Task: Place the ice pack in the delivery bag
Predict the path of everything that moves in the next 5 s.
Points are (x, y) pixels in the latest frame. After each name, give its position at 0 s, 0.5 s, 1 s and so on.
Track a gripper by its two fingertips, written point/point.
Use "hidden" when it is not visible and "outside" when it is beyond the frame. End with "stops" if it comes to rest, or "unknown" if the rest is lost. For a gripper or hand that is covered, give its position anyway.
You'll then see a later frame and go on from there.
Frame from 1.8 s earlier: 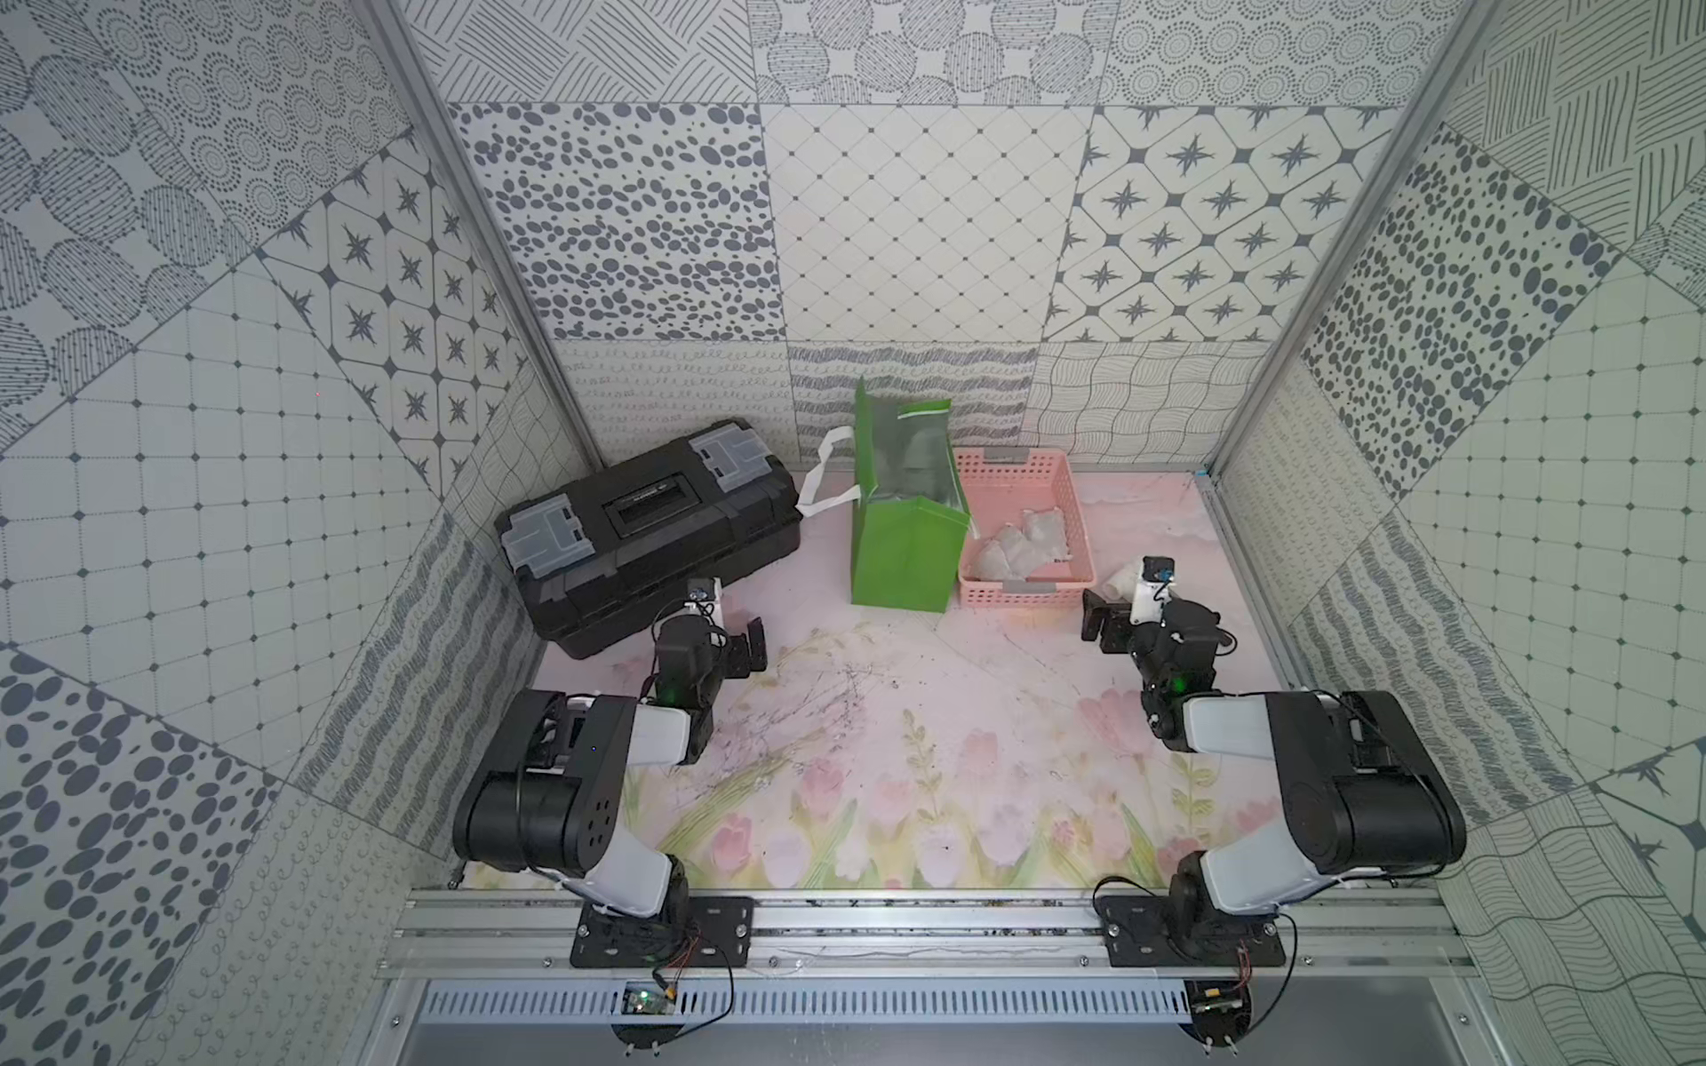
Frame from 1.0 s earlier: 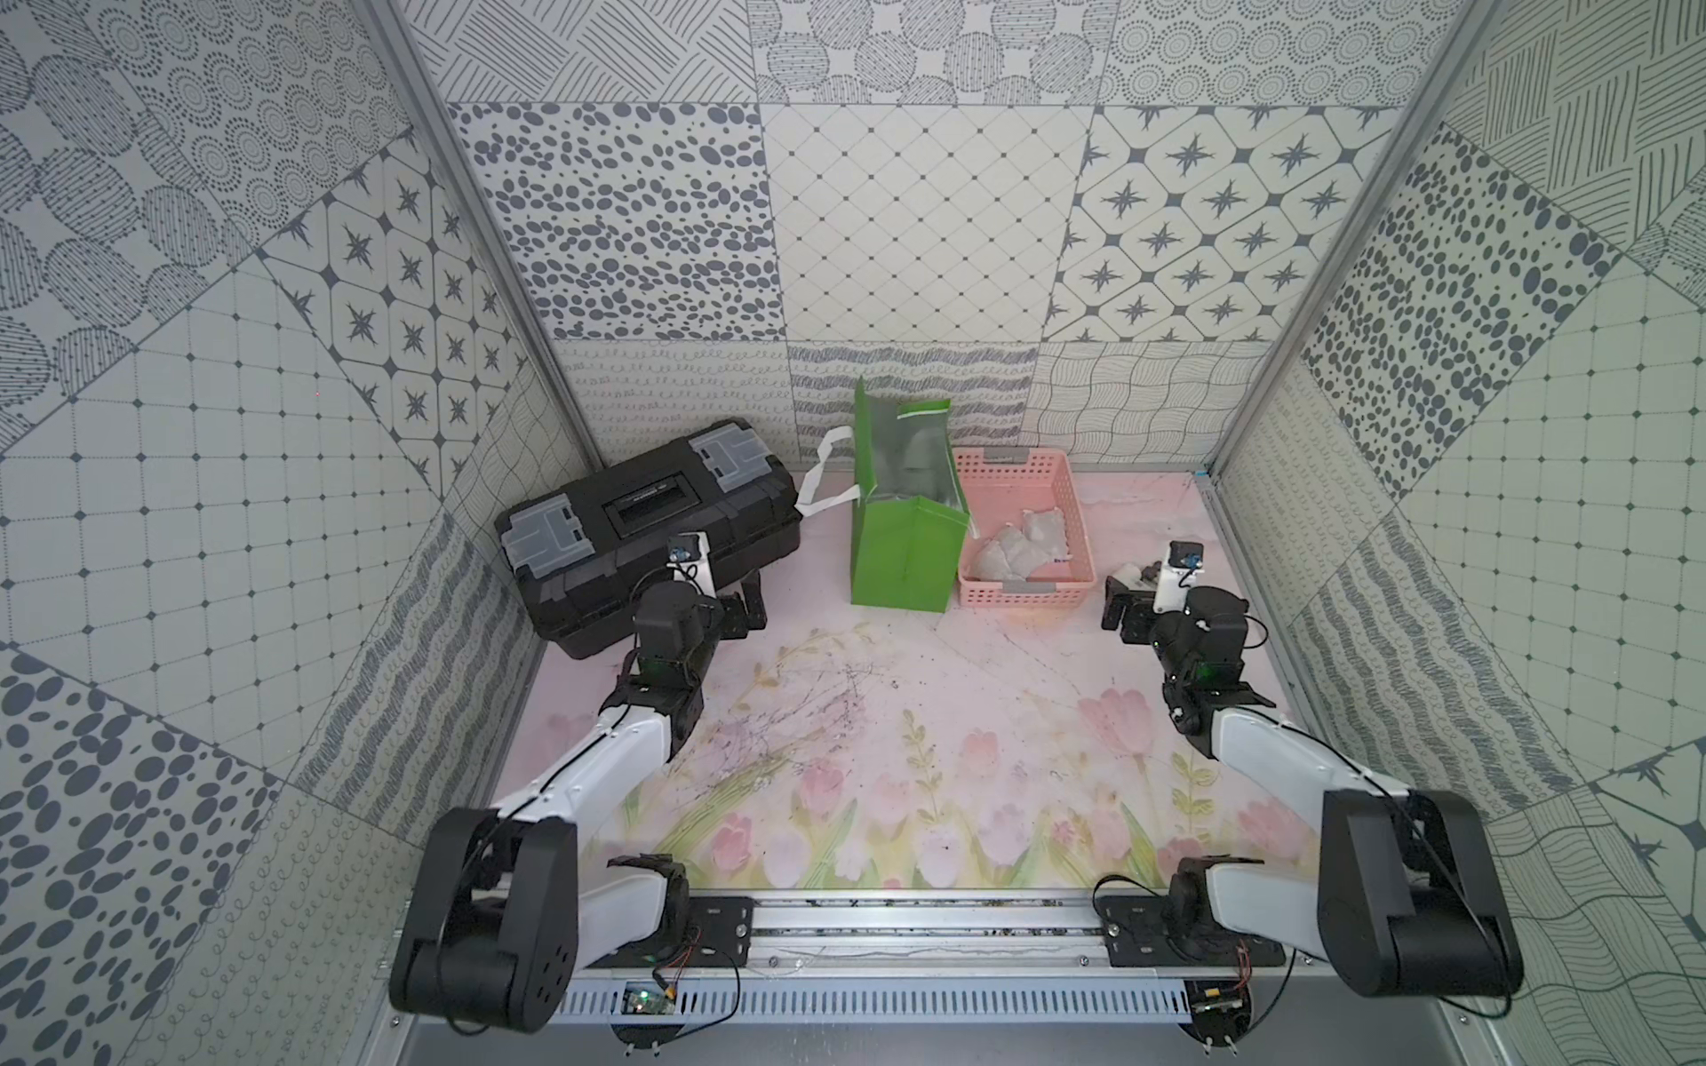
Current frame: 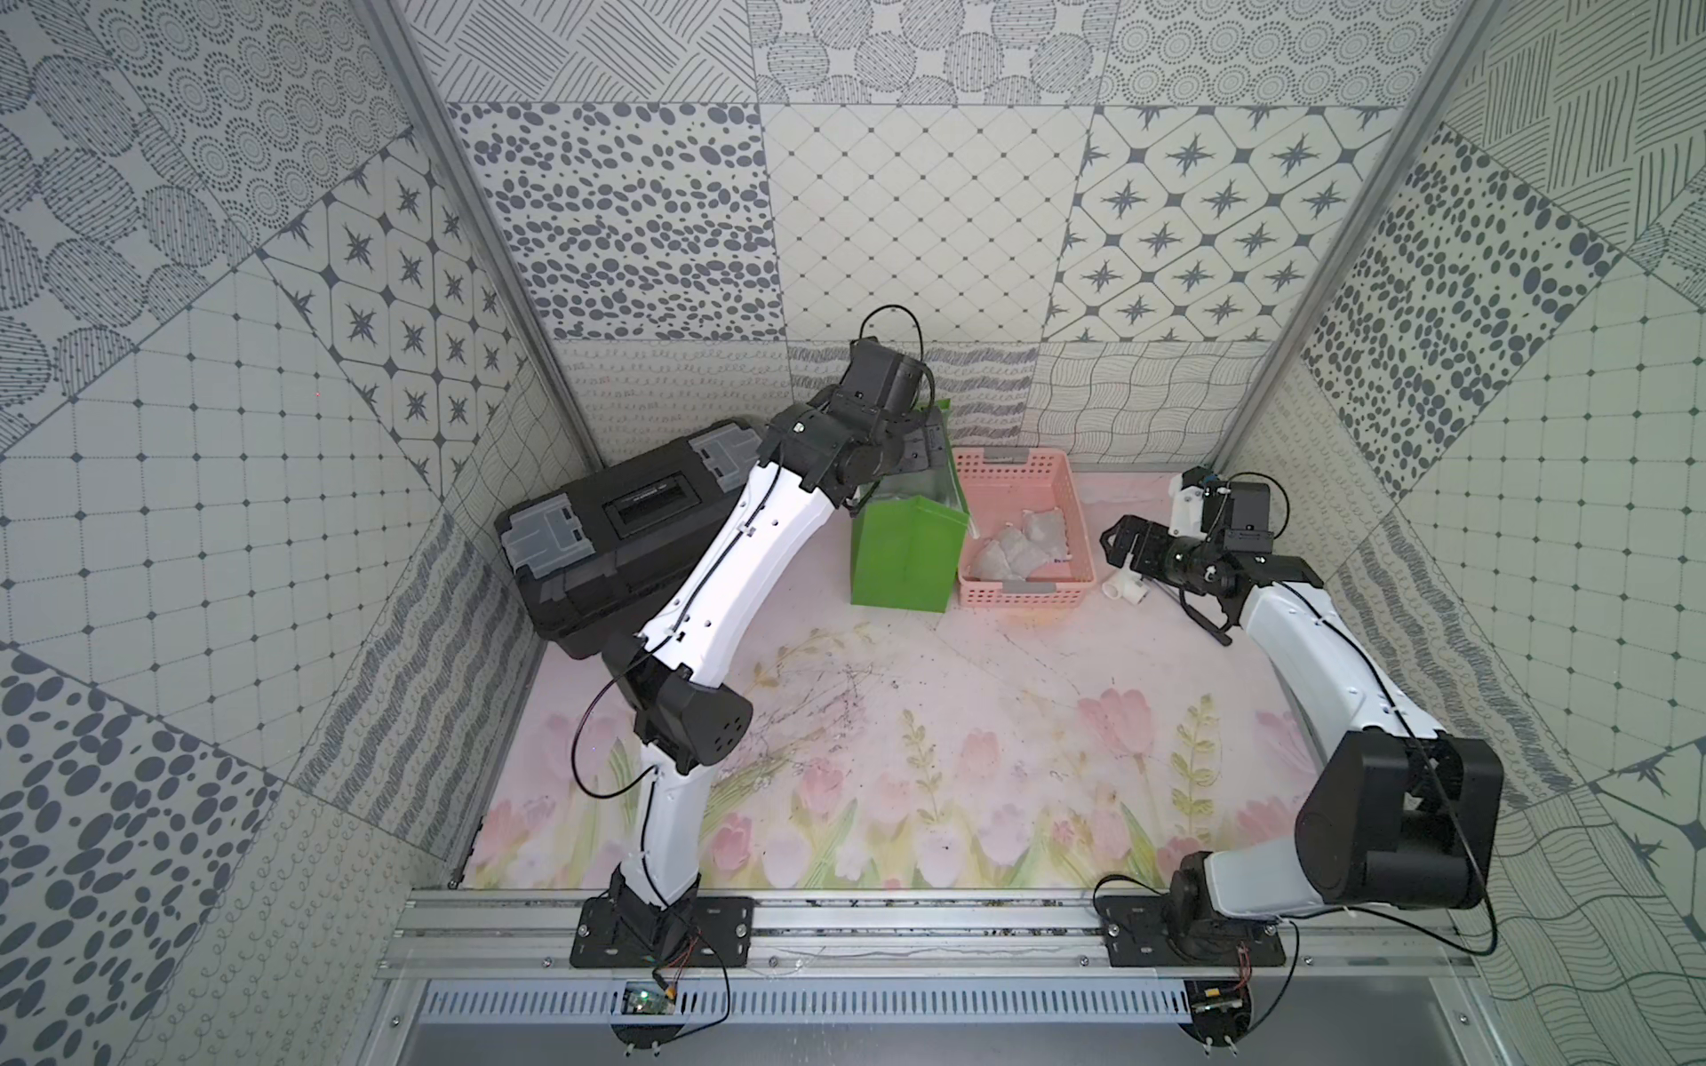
green insulated delivery bag: (906, 509) (903, 509) (899, 520) (891, 546) (887, 577) (900, 601) (899, 631) stops
pink plastic basket: (1021, 528) (1021, 528) (1021, 528) (1021, 529) (1033, 561) (1044, 593) stops
white ice pack: (1005, 557) (1005, 557) (1005, 557) (1005, 558) (1012, 593) (1020, 629) (1023, 632) (1028, 608) (1034, 578) (992, 596) (950, 614)
white ice pack: (1021, 552) (1021, 552) (1021, 552) (1023, 553) (1035, 586) (1042, 621) hidden hidden (1042, 626) stops
white ice pack: (1045, 536) (1045, 536) (1045, 536) (1047, 538) (1063, 573) (1073, 610) hidden hidden (1074, 616) stops
white adhesive liner strip: hidden hidden hidden hidden (853, 490) (861, 507) (853, 542) stops
left gripper: (877, 458)/(912, 458) (869, 477)/(890, 477) (858, 493)/(871, 493) (850, 512)/(861, 512) (845, 545)/(856, 545) (849, 571)/(857, 574) (842, 601)/(850, 606) stops
right gripper: (1104, 538)/(1141, 546) (1092, 550)/(1124, 556) (1083, 552)/(1108, 558) (1082, 552)/(1097, 559) (1099, 599)/(1108, 604) (1091, 622)/(1116, 627) (1022, 628)/(1053, 631) (1010, 609)/(1038, 610) (1016, 584)/(1040, 584) (1018, 550)/(1053, 551) (1020, 517)/(1066, 519)

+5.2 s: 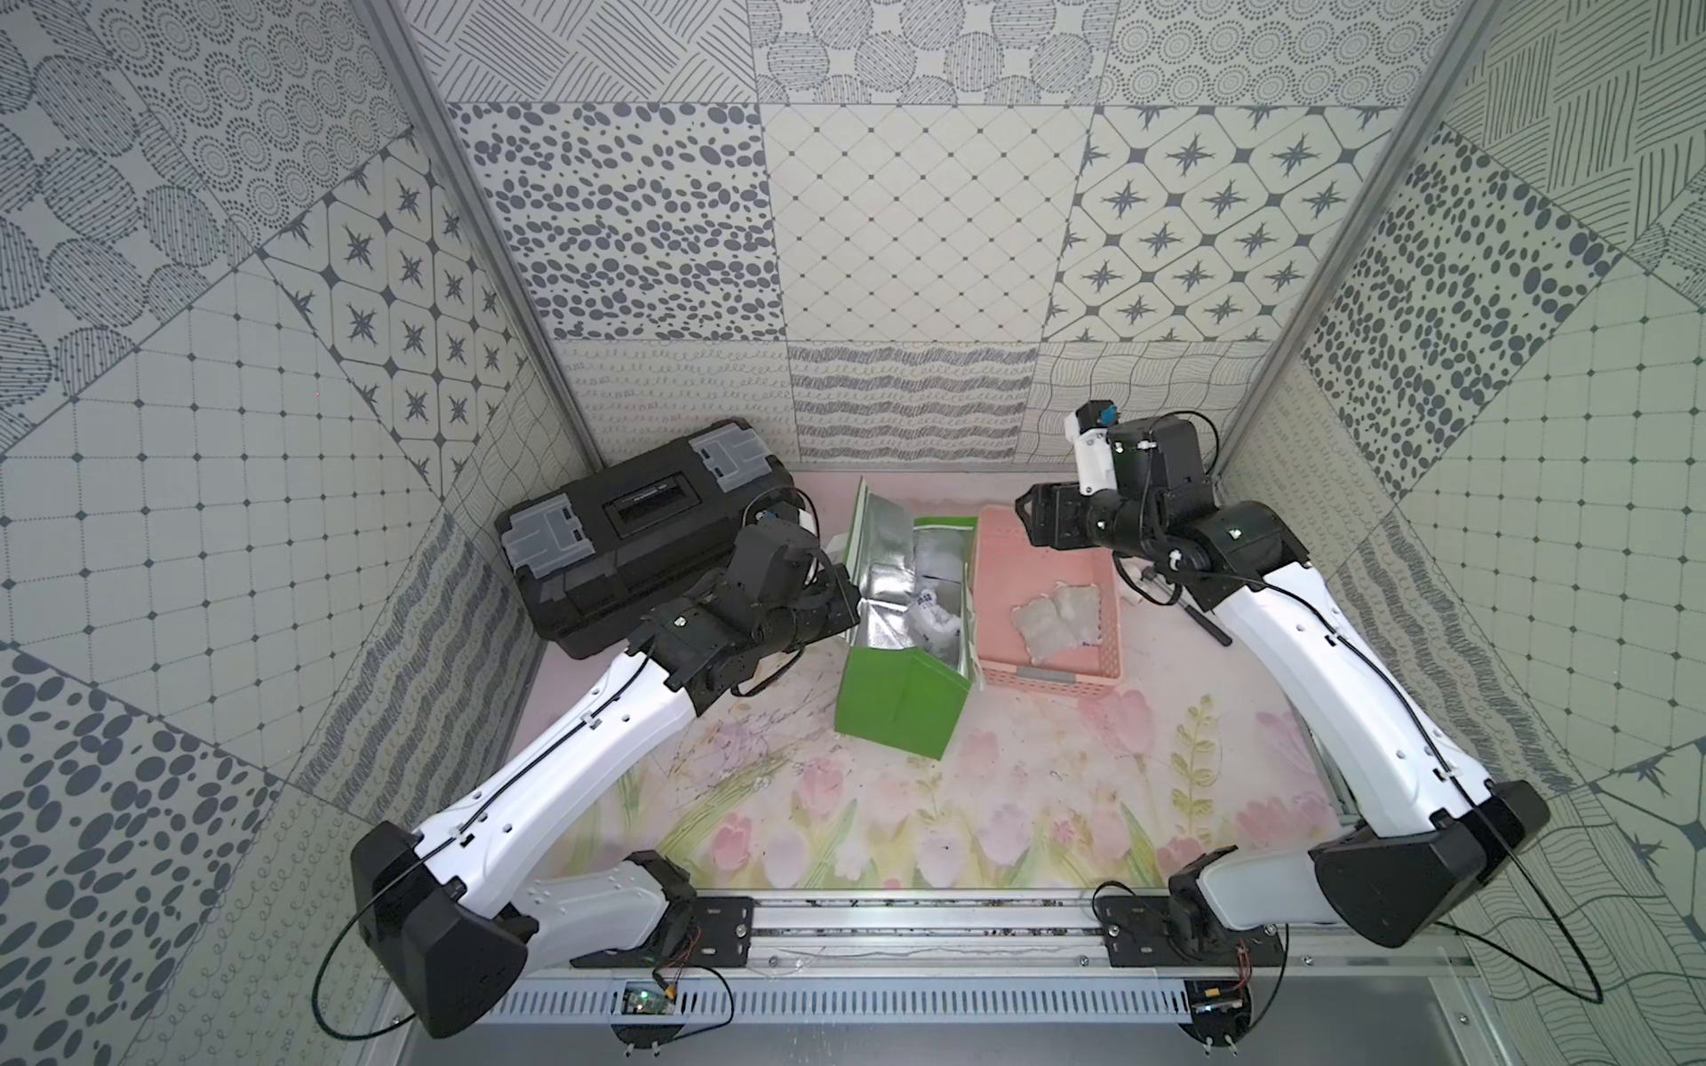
white ice pack: (1042, 626) (1042, 626) (1040, 621) (1040, 579) (976, 509) (923, 603) stops
white ice pack: (1074, 616) hidden hidden (1074, 616) (1074, 616) (1074, 616) (1074, 616) (1079, 616) (1084, 612) (1065, 579) (985, 523)
right gripper: (1021, 504)/(1072, 506) (1015, 584)/(1060, 586) (1011, 616)/(1048, 616) (1021, 591)/(1048, 589) (960, 532)/(984, 527) (900, 550)/(941, 550) (1027, 567)/(1073, 569) (1033, 596)/(1082, 601) (1043, 594)/(1088, 603) (1045, 578)/(1073, 579) (973, 530)/(1000, 525)

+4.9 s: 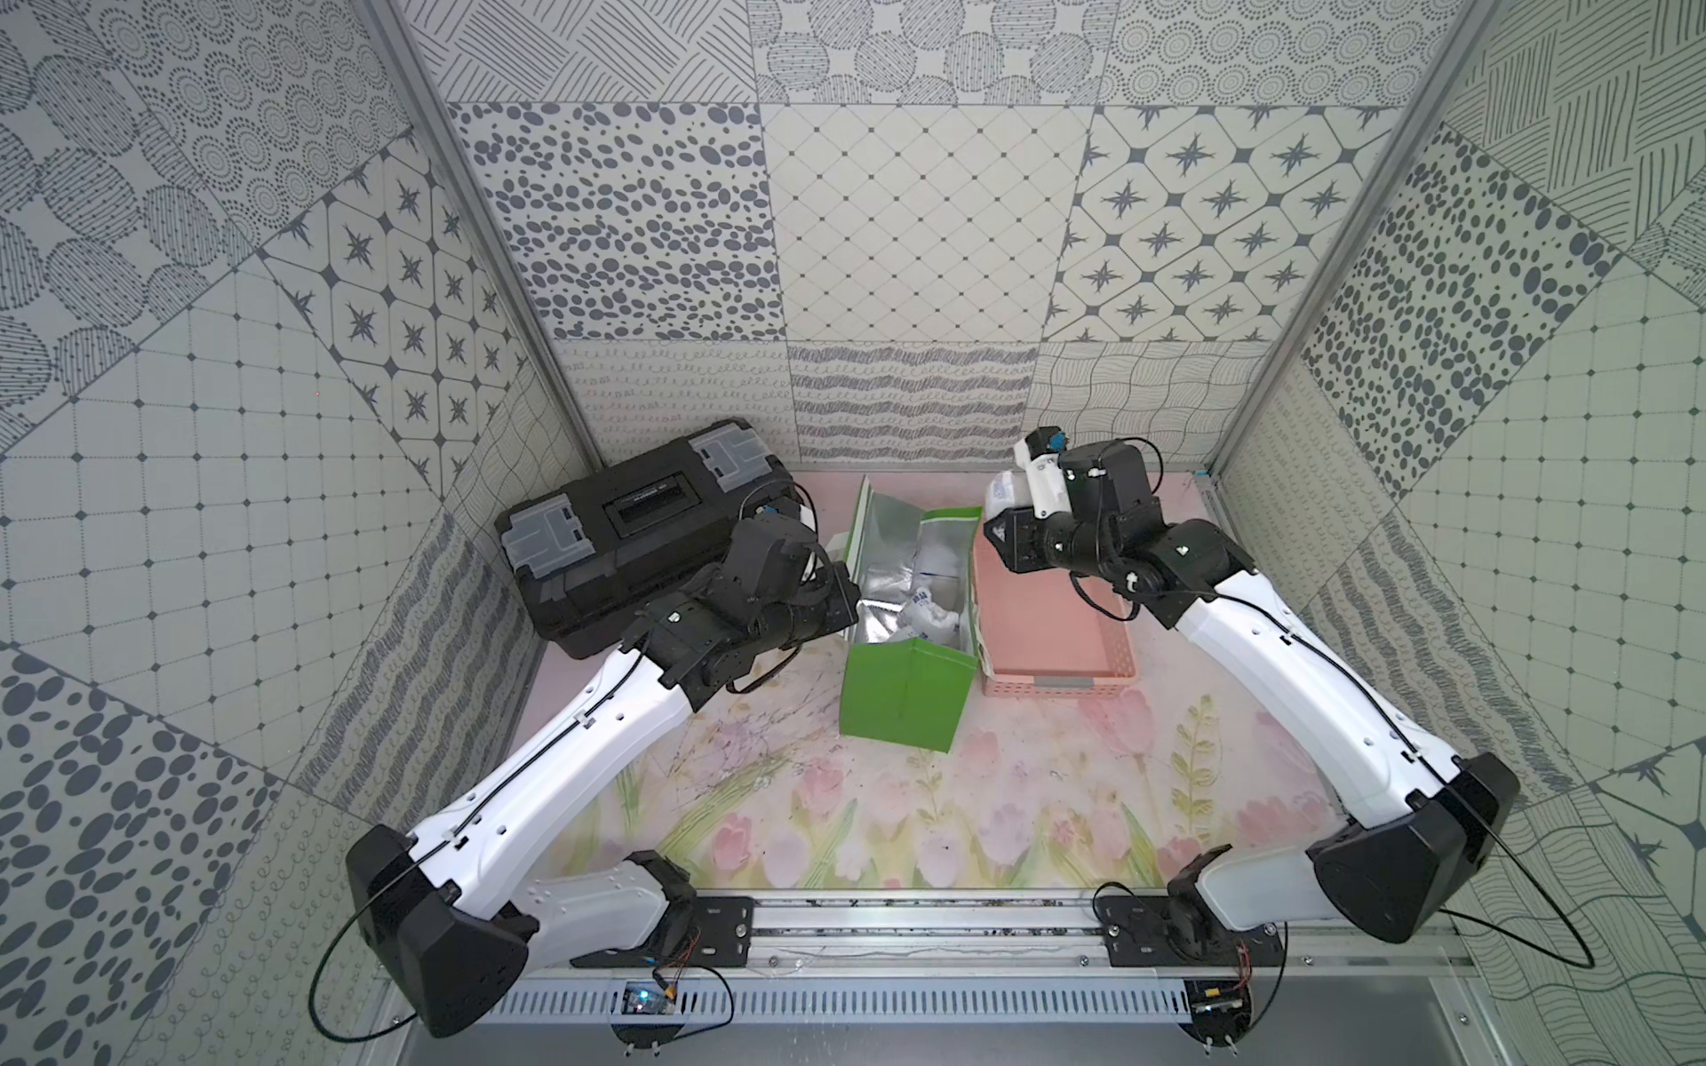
white ice pack: (1008, 498) (893, 621) stops
left gripper: (848, 600)/(856, 605) (853, 576)/(845, 610) (880, 565)/(866, 597) (888, 592)/(890, 613) (872, 615)/(877, 632) (871, 622)/(876, 632) (868, 624)/(872, 633) (866, 626)/(869, 634) (856, 621)/(858, 629) stops
right gripper: (992, 525)/(1016, 520) (898, 549)/(938, 546) (1008, 501)/(1050, 504) (1000, 549)/(1037, 546) (962, 605)/(996, 556) (896, 657)/(904, 610) (882, 651)/(894, 622) (874, 648)/(888, 629) (893, 661)/(893, 626) (874, 658)/(872, 632) (867, 649)/(866, 634)

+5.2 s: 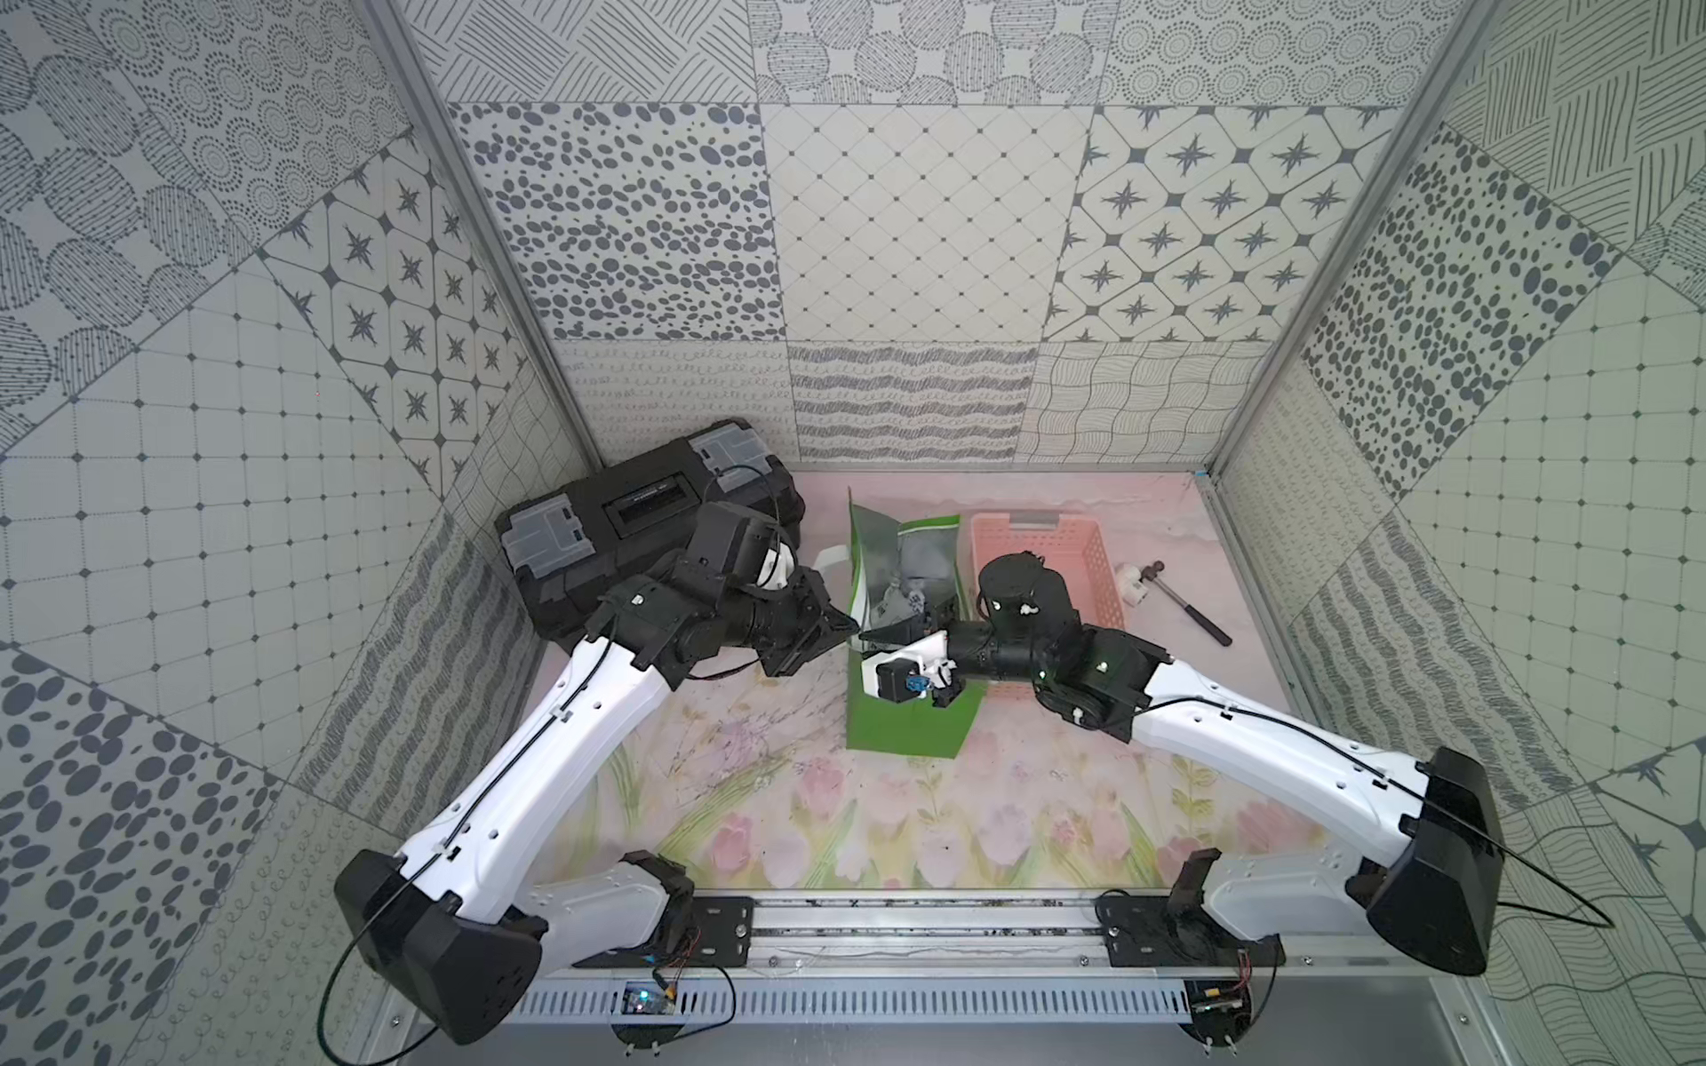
left gripper: (856, 624)/(856, 632) (858, 621)/(858, 629) (858, 616)/(858, 624) (858, 608)/(858, 616) (856, 589)/(856, 618) (888, 592)/(869, 629) (888, 605)/(880, 627) (879, 616)/(878, 629) (871, 621)/(871, 632) (869, 621)/(869, 632) (859, 585)/(852, 615)
right gripper: (864, 645)/(864, 634) (861, 642)/(861, 634) (863, 636)/(864, 627) (866, 626)/(869, 616) (869, 624)/(872, 613) (874, 632)/(880, 613) (892, 641)/(899, 617) (888, 648)/(895, 625) (876, 648)/(882, 632) (869, 643)/(875, 632) (866, 619)/(872, 608)

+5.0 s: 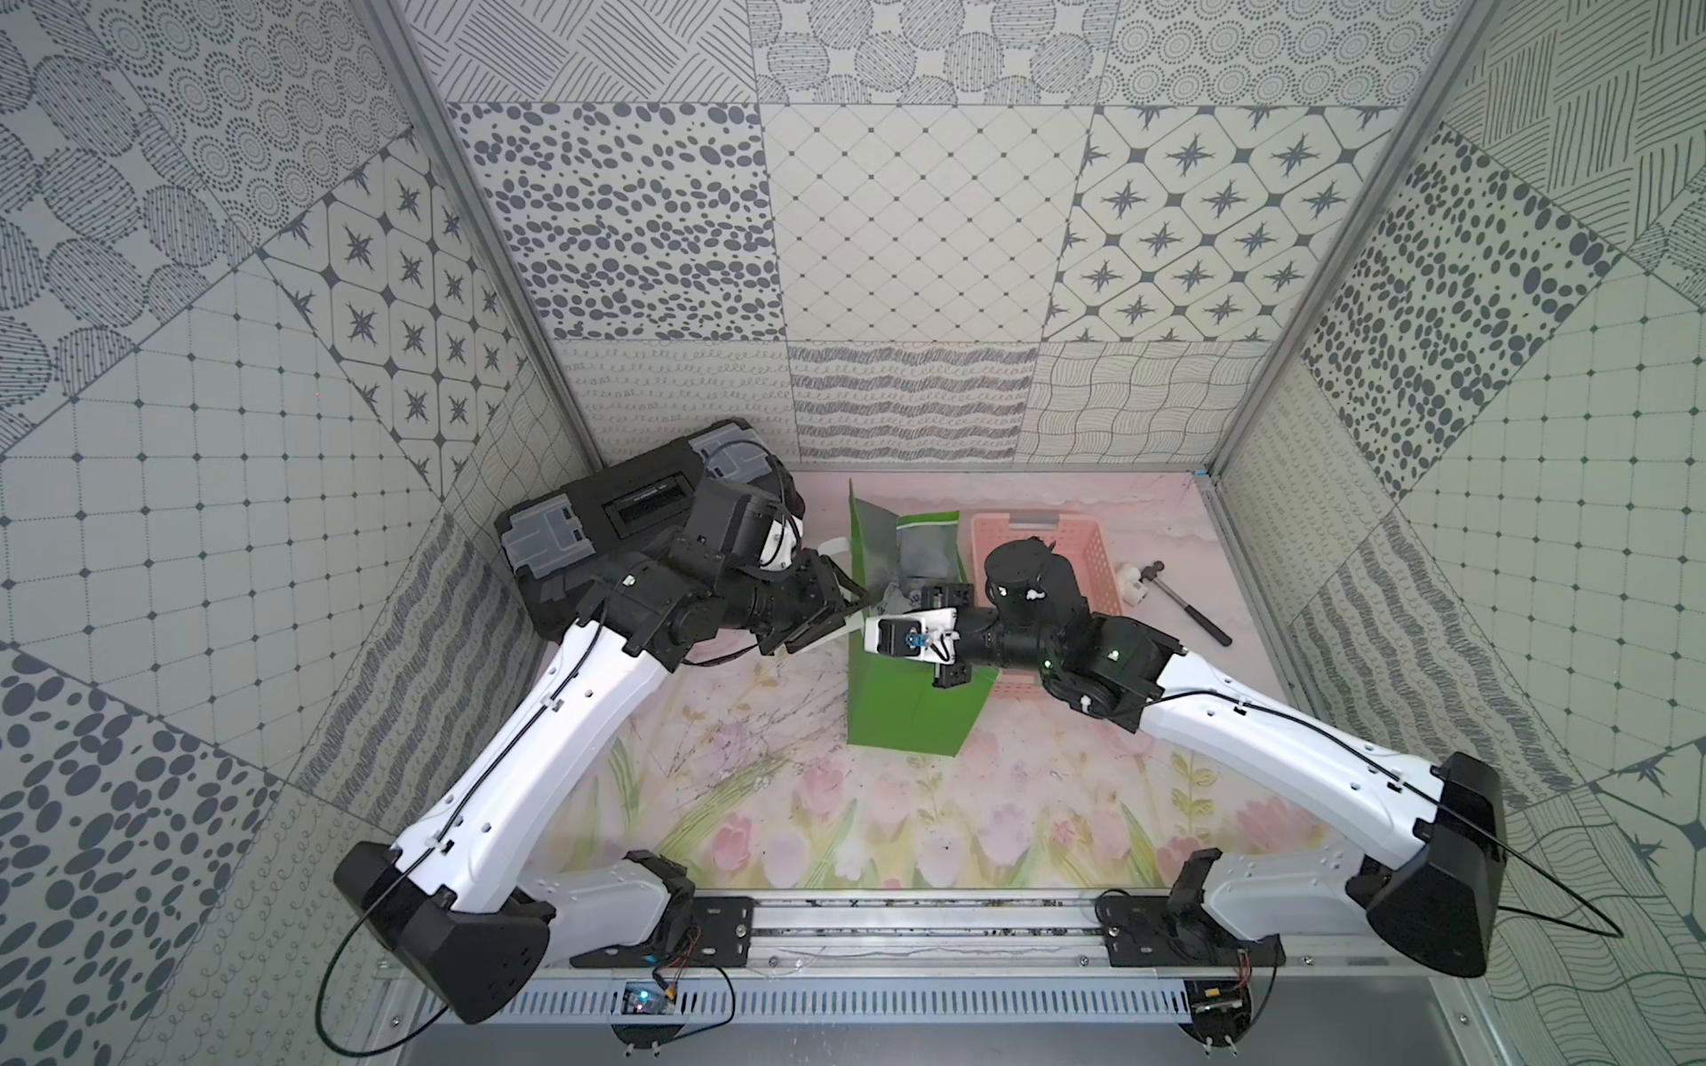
white ice pack: hidden (885, 613) (874, 613) (874, 613) (874, 613) (874, 613) (874, 613) (870, 613) (882, 613) hidden (901, 648)
white adhesive liner strip: (858, 565) (884, 509) (987, 510) (1159, 612) (1213, 667) (1213, 669) (1213, 669) (1213, 669) (1213, 669) hidden hidden
left gripper: (861, 586)/(856, 616) (826, 567)/(804, 599) (811, 575)/(796, 601) (808, 578)/(795, 608) (811, 579)/(797, 611) (816, 618)/(800, 650) (823, 686)/(800, 721) (840, 684)/(811, 716) (842, 639)/(837, 649) (836, 626)/(839, 640) (830, 619)/(842, 647)
right gripper: (864, 629)/(869, 618) (899, 471)/(907, 466) (1009, 462)/(1022, 459) (1183, 558)/(1204, 560) (1197, 630)/(1235, 633) (1131, 606)/(1170, 597) (1036, 579)/(1074, 548) (952, 569)/(973, 523) (949, 569)/(955, 561) (981, 628)/(991, 609) (986, 690)/(1006, 652)

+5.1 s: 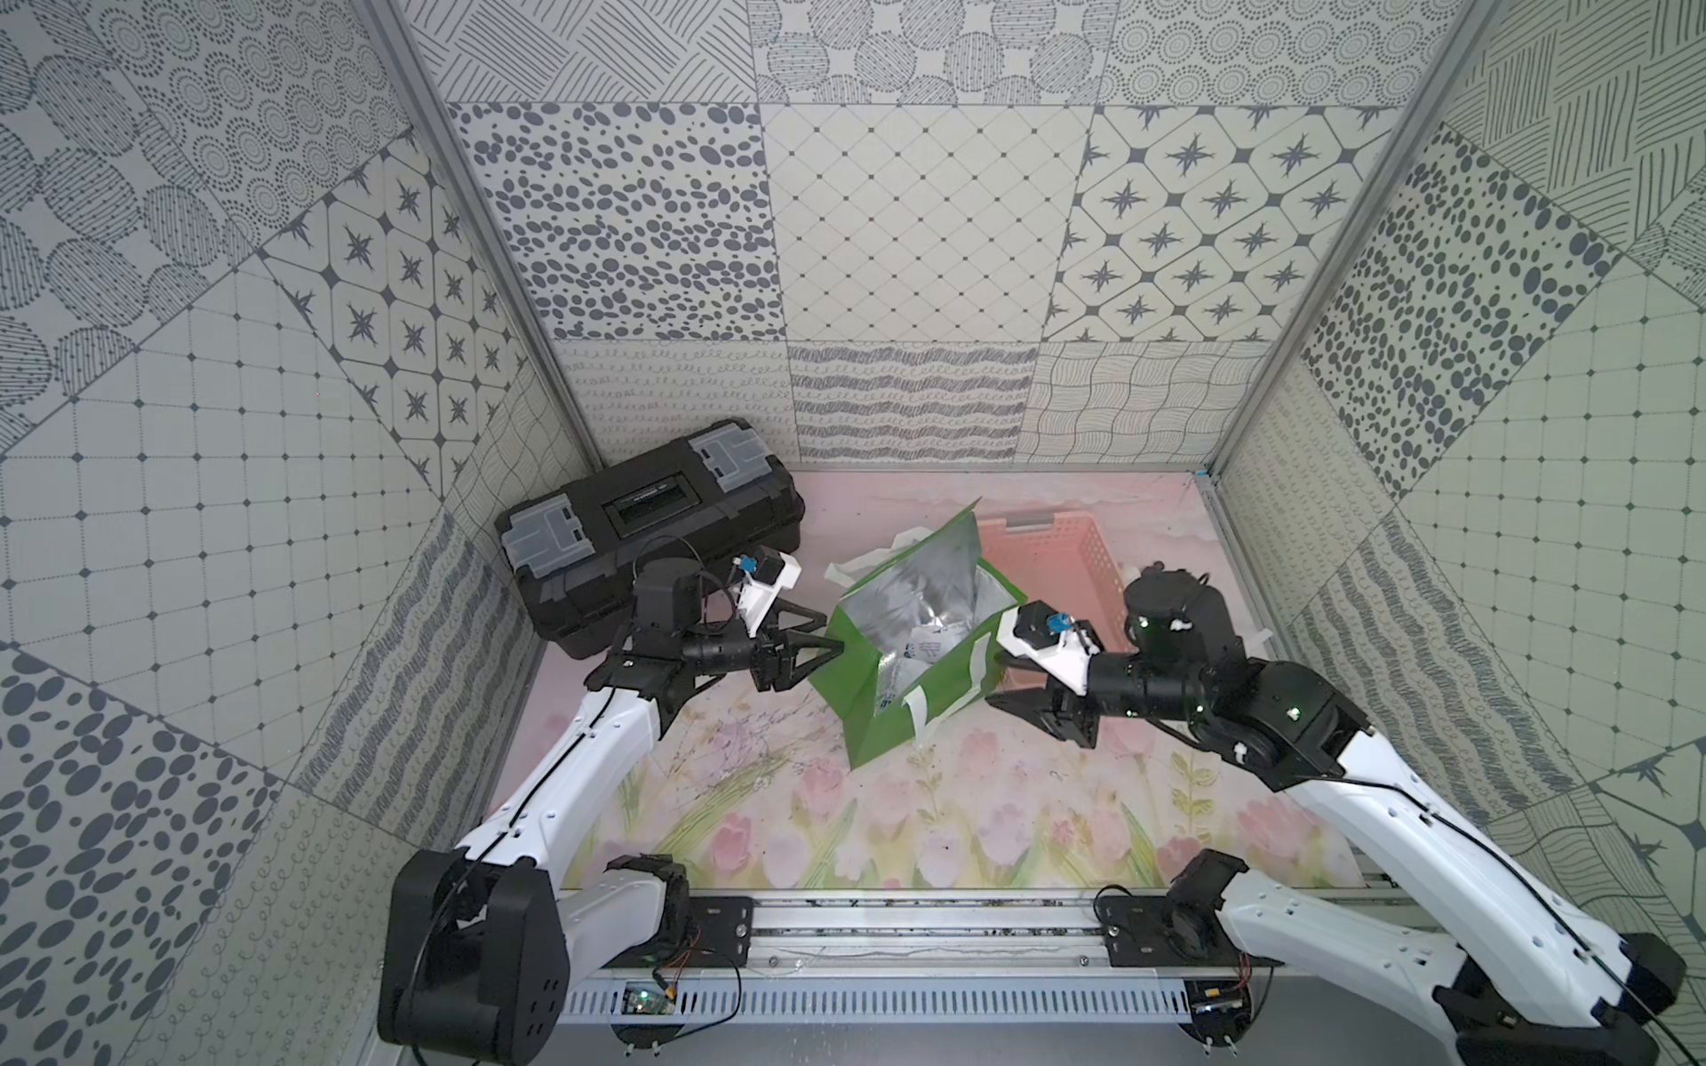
left gripper: (829, 618)/(842, 648) (834, 628)/(844, 657) (841, 641)/(850, 673) (832, 641)/(844, 676) (793, 589)/(808, 622) (788, 561)/(801, 594) (801, 572)/(813, 608) (830, 603)/(841, 640) (853, 613)/(861, 636) (865, 613)/(865, 621) (858, 605)/(858, 613)
right gripper: (986, 698)/(1008, 658) (906, 714)/(918, 689) (888, 683)/(897, 670) (888, 669)/(896, 661) (885, 665)/(893, 657) (879, 658)/(887, 650) (871, 654)/(879, 646) (863, 650)/(871, 642) (859, 644)/(868, 633) (912, 639)/(930, 609) (989, 634)/(1018, 584)

